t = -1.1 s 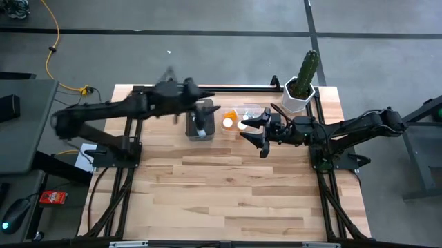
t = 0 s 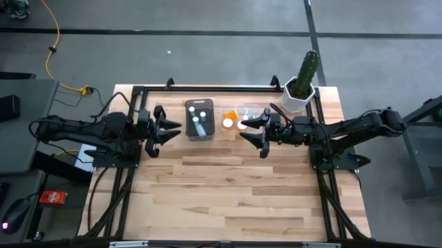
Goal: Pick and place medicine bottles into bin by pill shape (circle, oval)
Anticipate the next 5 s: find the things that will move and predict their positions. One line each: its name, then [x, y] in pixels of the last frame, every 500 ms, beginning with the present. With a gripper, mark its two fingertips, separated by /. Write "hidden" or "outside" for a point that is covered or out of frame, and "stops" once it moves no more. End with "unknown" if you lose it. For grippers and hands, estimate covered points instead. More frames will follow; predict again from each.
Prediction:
robot's left gripper: [182, 125]/[181, 131] [170, 136]/[170, 136] [172, 142]/[172, 142] [173, 144]/[173, 144] [173, 144]/[173, 144] [173, 144]/[173, 144] [174, 146]/[174, 146] stops
robot's right gripper: [240, 133]/[241, 123] [240, 130]/[241, 126] [241, 132]/[241, 132] [256, 132]/[256, 132] [278, 139]/[278, 139] [278, 144]/[278, 144] stops

